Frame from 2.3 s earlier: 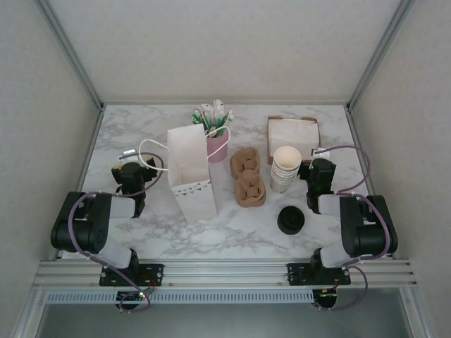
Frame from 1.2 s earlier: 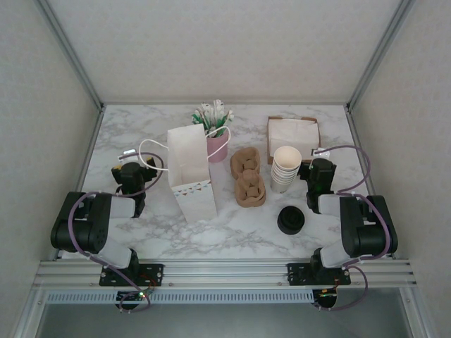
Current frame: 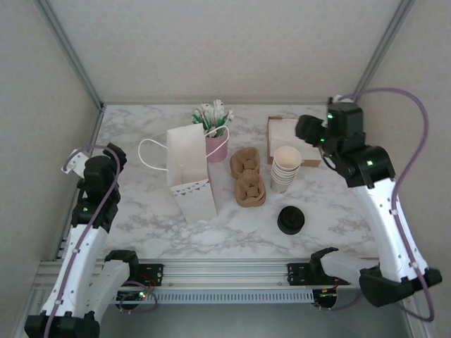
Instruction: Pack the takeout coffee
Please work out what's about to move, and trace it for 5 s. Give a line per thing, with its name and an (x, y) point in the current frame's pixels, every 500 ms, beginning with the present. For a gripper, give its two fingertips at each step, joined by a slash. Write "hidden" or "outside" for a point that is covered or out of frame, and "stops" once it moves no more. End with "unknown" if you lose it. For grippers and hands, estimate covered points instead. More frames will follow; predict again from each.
black paper coffee cup: (286, 163) hidden (286, 163) hidden (286, 163) (286, 163) (286, 163) (286, 155) (287, 142) (272, 175) (256, 210)
robot's left gripper: (90, 171)/(109, 148) (106, 187)/(122, 164) (109, 189)/(125, 167) (109, 192)/(125, 170) (111, 191)/(126, 171) (114, 190)/(127, 171) (115, 189)/(128, 170) (115, 189)/(129, 170) (115, 190)/(129, 170) (117, 194)/(130, 174) (121, 202)/(134, 184)
robot's right gripper: (304, 122)/(324, 129) (246, 158)/(257, 156) (240, 171)/(250, 170) (241, 168)/(252, 167) (279, 154)/(291, 155) (298, 161)/(307, 165) (299, 159)/(302, 161) (301, 158)/(302, 158) (304, 138)/(304, 138) (283, 158)/(284, 158) (271, 207)/(271, 207)

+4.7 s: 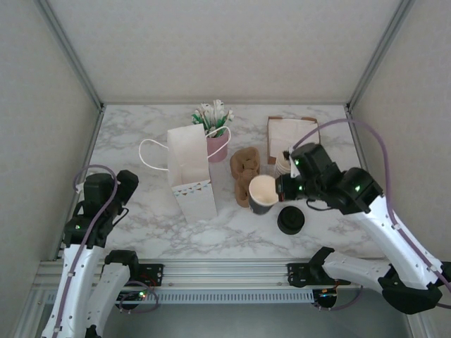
black paper coffee cup: (264, 194) (251, 221) (244, 219) stops
robot's left gripper: (116, 196)/(129, 177) (128, 209)/(141, 192) (136, 219)/(150, 203) stops
robot's right gripper: (278, 185)/(278, 185) (264, 211)/(264, 211) (256, 210)/(256, 210) (253, 211)/(256, 211) (259, 207)/(272, 206) (285, 206)/(306, 216) (285, 215)/(305, 228) (284, 212)/(303, 225) (283, 212)/(303, 224) stops

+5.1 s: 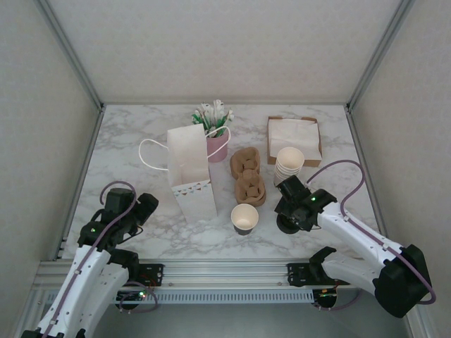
black plastic lid: (290, 219) (290, 219) (274, 219) (258, 218) (245, 218) stops
robot's right gripper: (284, 209)/(302, 220) (284, 210)/(301, 220) (284, 206)/(302, 215) (259, 201)/(280, 201) (237, 219)/(257, 213) (236, 218)/(256, 211) (235, 217)/(255, 211) (235, 217)/(255, 210) (234, 219)/(255, 212) stops

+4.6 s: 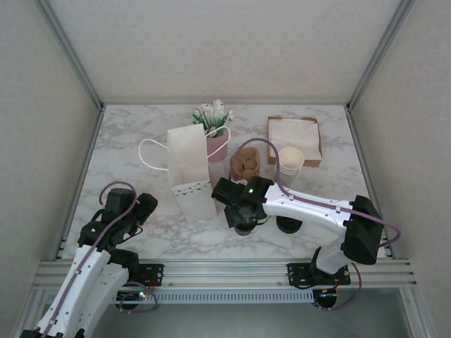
robot's left gripper: (137, 218)/(151, 202) (137, 218)/(151, 202) (137, 218)/(151, 202) (137, 218)/(151, 202) (137, 218)/(151, 202) (143, 216)/(151, 206) (154, 227)/(161, 219) (153, 221)/(161, 212) (142, 200)/(152, 191) (131, 193)/(143, 182) (122, 192)/(135, 180)
robot's right gripper: (235, 219)/(254, 214) (236, 219)/(254, 214) (238, 222)/(258, 214) (238, 222)/(258, 214) (237, 223)/(257, 216) (232, 220)/(259, 219) (234, 216)/(261, 215) (243, 202)/(265, 192) (248, 170)/(265, 163) (244, 174)/(257, 171) (240, 175)/(253, 172)

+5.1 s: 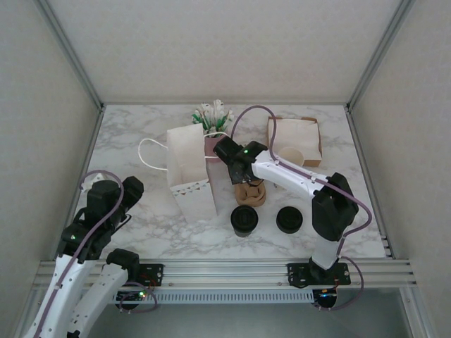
robot's left gripper: (122, 193)/(135, 181) (122, 193)/(134, 181) (122, 193)/(134, 181) (122, 193)/(134, 181) (122, 193)/(134, 181) (122, 193)/(134, 181) (121, 192)/(134, 180) (117, 183)/(133, 168) (117, 177)/(133, 160) stops
robot's right gripper: (240, 176)/(254, 173) (241, 176)/(254, 173) (242, 177)/(254, 174) (243, 175)/(254, 172) (242, 176)/(253, 173) (242, 175)/(253, 172) (237, 164)/(256, 162) (252, 158)/(267, 159) (248, 167)/(258, 167) (244, 174)/(256, 173) (241, 176)/(253, 175)

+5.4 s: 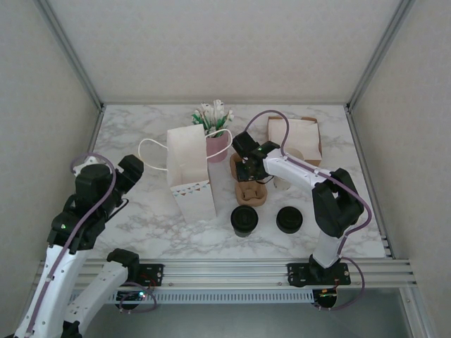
brown pulp cup carrier: (249, 177) (249, 175) (252, 169) (263, 158) (279, 146) (267, 134) (229, 130) (206, 131) (202, 135) (199, 140) (197, 143)
white paper bag: (190, 174) (190, 174) (190, 174) (190, 174) (190, 174) (190, 174) (192, 174) (201, 175) stops
robot's left gripper: (119, 177)/(135, 159) (119, 178)/(135, 160) (112, 179)/(128, 162) (100, 187)/(115, 169) (118, 202)/(131, 188) (138, 211)/(149, 198) (158, 207)/(169, 196) (174, 210)/(185, 201) (177, 209)/(188, 200) (163, 205)/(176, 194) (147, 193)/(163, 183)
robot's right gripper: (243, 176)/(253, 175) (244, 176)/(252, 174) (247, 167)/(255, 167) (256, 153)/(264, 153) (275, 143)/(284, 143) (266, 130)/(276, 129) (224, 128)/(234, 125) (200, 131)/(210, 127) (196, 135)/(206, 133) (192, 144)/(201, 141) (191, 141)/(200, 139)

